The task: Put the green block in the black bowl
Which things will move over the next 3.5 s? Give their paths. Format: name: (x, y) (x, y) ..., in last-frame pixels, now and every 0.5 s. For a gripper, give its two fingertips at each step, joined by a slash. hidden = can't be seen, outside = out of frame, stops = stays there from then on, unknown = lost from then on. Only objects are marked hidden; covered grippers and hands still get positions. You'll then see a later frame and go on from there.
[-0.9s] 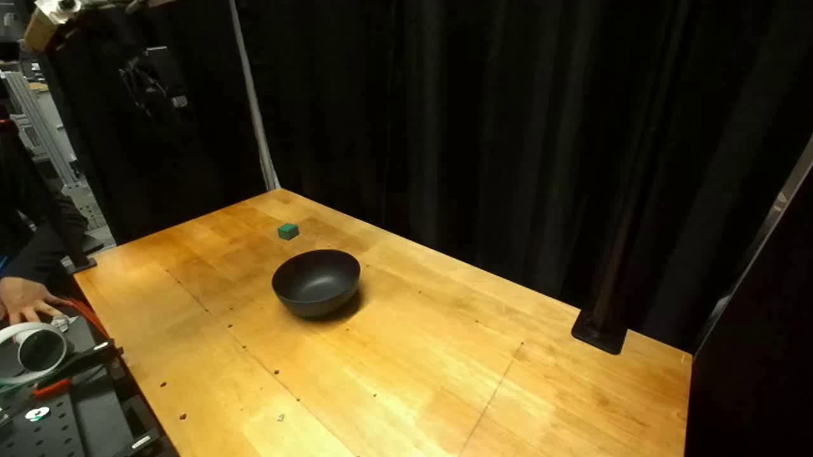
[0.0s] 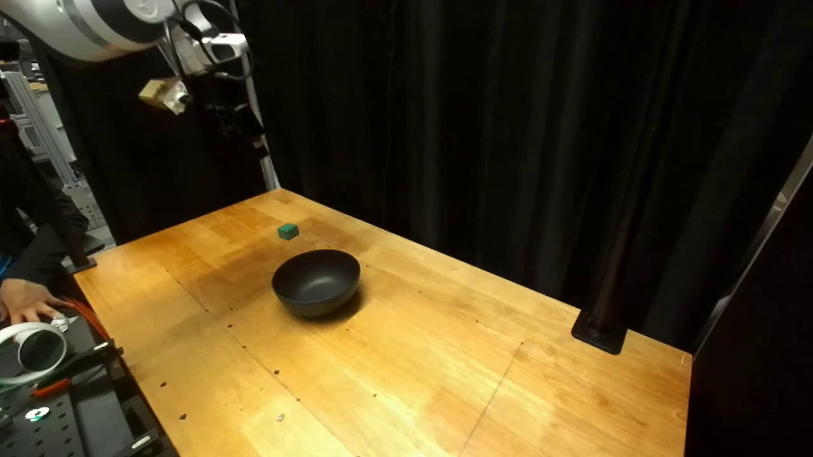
green block: (288, 231) (288, 231) (288, 231) (291, 230) (309, 217) (322, 209) (314, 243) (315, 291)
gripper: (266, 157)/(246, 152) (289, 200)/(268, 190) (296, 223)/(276, 214) (298, 242)/(283, 235) (302, 233)/(293, 230) (326, 213)/(318, 212) (313, 238)/(307, 233) (278, 195)/(268, 189)

